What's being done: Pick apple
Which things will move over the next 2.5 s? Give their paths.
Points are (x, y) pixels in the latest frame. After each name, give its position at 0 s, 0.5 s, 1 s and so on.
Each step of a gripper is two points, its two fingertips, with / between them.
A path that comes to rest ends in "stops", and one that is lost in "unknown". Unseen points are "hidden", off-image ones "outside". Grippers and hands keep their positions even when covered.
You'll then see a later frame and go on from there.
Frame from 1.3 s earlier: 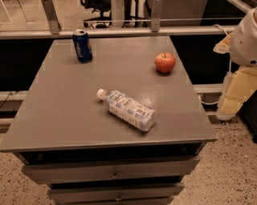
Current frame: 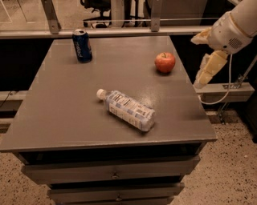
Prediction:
red apple: (165, 63) (165, 63) (165, 63) (165, 63) (166, 62) (169, 56)
robot gripper: (198, 86)/(192, 40) (179, 78)/(180, 40) (167, 74)/(172, 43) (161, 72)/(166, 49) (160, 66)/(163, 54) (164, 60)/(166, 48)

